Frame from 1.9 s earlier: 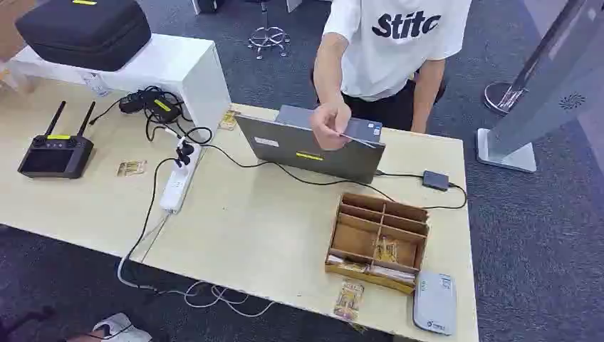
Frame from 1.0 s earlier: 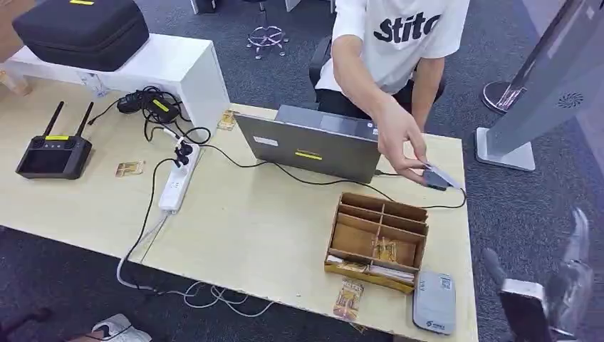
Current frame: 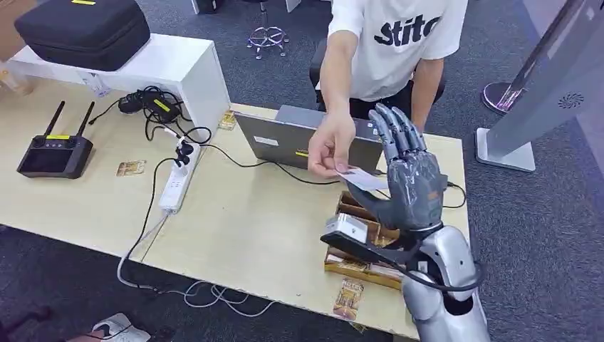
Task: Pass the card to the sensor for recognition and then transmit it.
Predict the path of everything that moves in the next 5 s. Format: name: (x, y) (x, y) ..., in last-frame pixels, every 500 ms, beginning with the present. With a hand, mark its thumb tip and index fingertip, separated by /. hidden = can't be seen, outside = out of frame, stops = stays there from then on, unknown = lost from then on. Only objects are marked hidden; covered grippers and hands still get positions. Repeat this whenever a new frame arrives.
white ID card: (363, 180) (366, 167) (375, 175) (455, 253) (455, 277) (452, 286) (452, 277) (439, 224) (362, 166) (285, 109) (254, 106)
robot hand: (350, 184)/(372, 112) (366, 170)/(364, 161) (376, 180)/(377, 168) (447, 257)/(453, 247) (449, 280)/(455, 270) (448, 289)/(451, 279) (449, 281)/(452, 270) (440, 235)/(445, 220) (389, 215)/(401, 175) (338, 196)/(356, 129) (321, 228)/(327, 163)
human hand on the left: (343, 168)/(336, 174) (350, 159)/(343, 165) (325, 68)/(319, 78) (336, 86)/(333, 97) (359, 86)/(355, 101) (365, 90)/(365, 103) (379, 81)/(376, 93) (395, 78)/(384, 95) (338, 80)/(330, 95) (281, 83)/(276, 95) (256, 98)/(249, 107)
human hand on the right: outside outside outside (398, 127)/(403, 134) (359, 89)/(358, 98) (366, 95)/(366, 105) (377, 101)/(373, 111) (391, 120)/(395, 130) (389, 121)/(393, 130) stops

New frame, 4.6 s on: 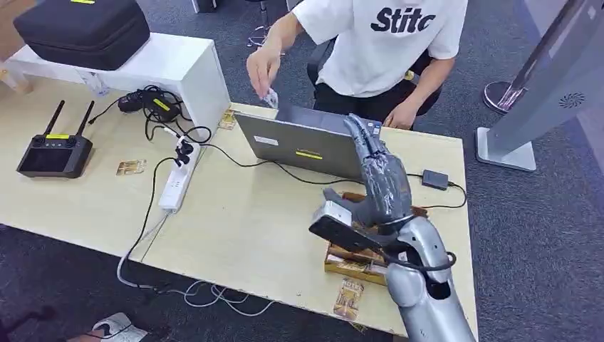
white ID card: (270, 97) (251, 108) (231, 118) stops
gold printed card: hidden hidden hidden hidden hidden hidden hidden (355, 247) (346, 218) (341, 166) (350, 108)
robot hand: (327, 192)/(347, 120) (319, 236)/(322, 173) (311, 281)/(298, 226) (322, 289)/(307, 235) (338, 287)/(325, 232) (346, 283)/(336, 241) (351, 279)/(345, 254) (353, 263)/(350, 248) (343, 223)/(342, 210) (346, 176)/(354, 155) (381, 132)/(410, 96)
human hand on the left: (270, 83)/(265, 95) (252, 102)/(245, 110) (235, 120)/(224, 125) (274, 118)/(265, 122) (327, 110)/(321, 116) (339, 109)/(333, 115) (340, 109)/(335, 115) (344, 100)/(340, 107) (344, 113)/(324, 128) (345, 122)/(317, 142) (355, 97)/(346, 111)

